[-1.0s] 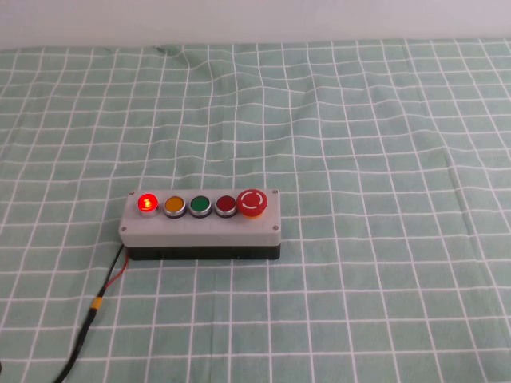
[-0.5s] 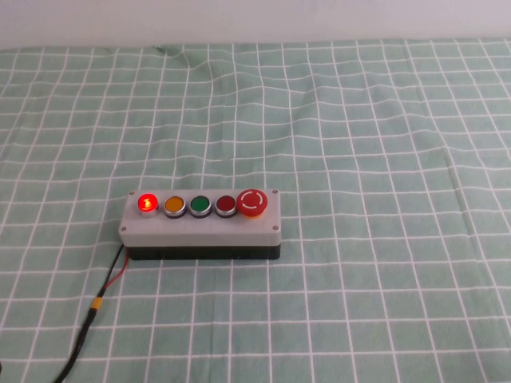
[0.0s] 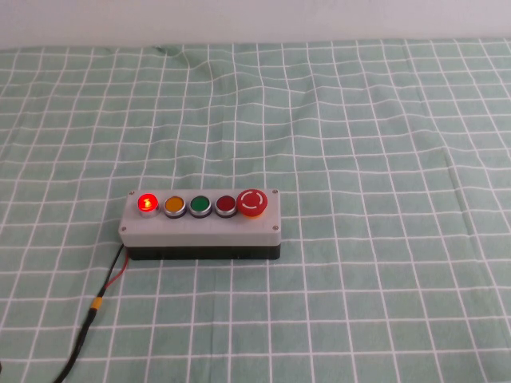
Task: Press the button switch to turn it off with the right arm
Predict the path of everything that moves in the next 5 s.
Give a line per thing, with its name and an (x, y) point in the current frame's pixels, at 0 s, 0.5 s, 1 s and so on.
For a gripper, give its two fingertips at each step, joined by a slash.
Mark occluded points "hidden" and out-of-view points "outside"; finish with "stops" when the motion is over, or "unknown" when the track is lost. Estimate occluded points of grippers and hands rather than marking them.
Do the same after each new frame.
robot's right gripper: outside outside outside outside outside (358, 119)/(358, 119) (172, 129)/(172, 129) (137, 192)/(137, 192) (117, 140)/(117, 140) outside (342, 176)/(342, 176)

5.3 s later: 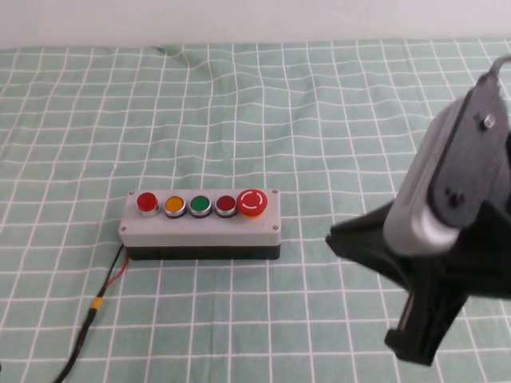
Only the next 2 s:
robot's right gripper: (332, 240)/(332, 240) outside outside outside outside

